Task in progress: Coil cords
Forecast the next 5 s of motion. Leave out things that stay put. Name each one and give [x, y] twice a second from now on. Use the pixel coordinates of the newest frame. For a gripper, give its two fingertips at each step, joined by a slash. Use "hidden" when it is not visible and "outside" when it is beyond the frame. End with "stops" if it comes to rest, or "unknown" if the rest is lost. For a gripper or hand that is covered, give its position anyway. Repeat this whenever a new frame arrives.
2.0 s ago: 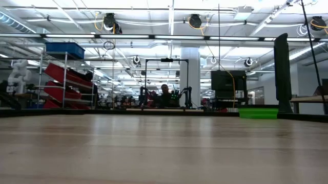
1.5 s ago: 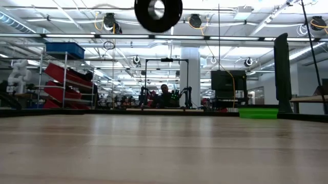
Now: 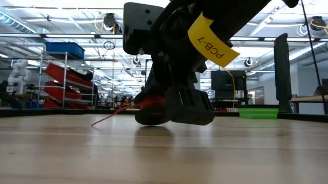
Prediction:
black spool of red cord: [153, 109] [153, 116] stops
left gripper: outside outside outside outside outside outside outside [132, 53]/[132, 51] [117, 67]/[117, 65] [103, 52]/[103, 50] [96, 42]/[96, 40]
right gripper: [136, 101]/[165, 106] [146, 97]/[181, 98] [166, 38]/[178, 32] outside outside outside outside [257, 53]/[258, 56] [258, 69]/[259, 72] [259, 66]/[260, 69] [258, 63]/[259, 65]

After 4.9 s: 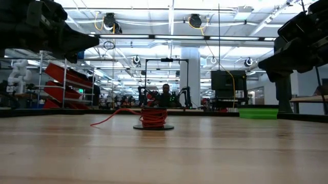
left gripper: [98, 42]/[98, 40] [89, 41]/[89, 39] [84, 41]/[84, 38] [83, 41]/[83, 38] [83, 41]/[83, 38] [82, 41]/[82, 38] [80, 40]/[80, 38] [80, 43]/[80, 40] [81, 42]/[81, 40] [80, 40]/[80, 37] [75, 37]/[75, 35]
right gripper: [258, 63]/[259, 66] [259, 60]/[260, 63] [263, 54]/[264, 56] [269, 40]/[270, 43] [272, 26]/[273, 28] [264, 37]/[265, 39] [264, 41]/[265, 43] [264, 45]/[265, 47] stops

